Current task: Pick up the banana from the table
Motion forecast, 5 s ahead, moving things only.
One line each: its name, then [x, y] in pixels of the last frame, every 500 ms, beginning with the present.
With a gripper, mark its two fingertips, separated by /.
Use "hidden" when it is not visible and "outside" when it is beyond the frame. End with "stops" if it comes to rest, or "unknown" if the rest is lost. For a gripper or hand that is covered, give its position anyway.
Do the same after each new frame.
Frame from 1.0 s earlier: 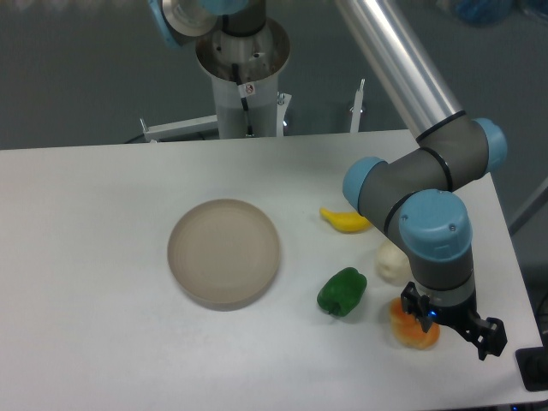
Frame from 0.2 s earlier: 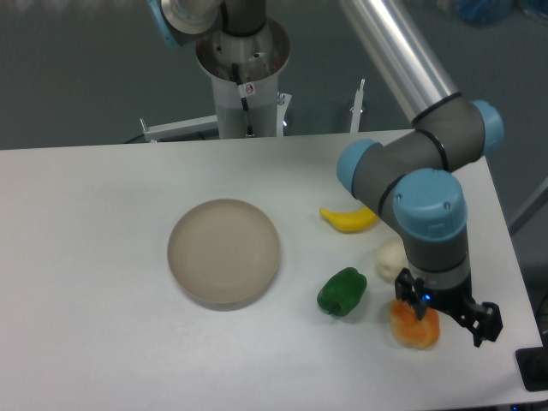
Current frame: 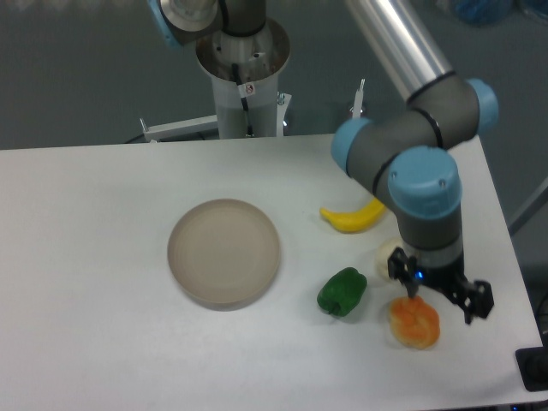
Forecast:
yellow banana: [363, 211] [363, 211] [363, 211] [363, 211] [363, 211] [363, 211] [363, 211] [363, 211] [368, 211] [388, 211] [409, 214]
gripper: [471, 322]/[419, 298] [447, 244]/[399, 222] [430, 201]/[388, 180] [416, 188]/[378, 168] [407, 196]/[369, 177] [403, 207]/[368, 185] [396, 204]/[361, 183] [389, 201]/[377, 194] [393, 200]/[385, 196] [415, 199]/[407, 195] [446, 195]/[435, 191]

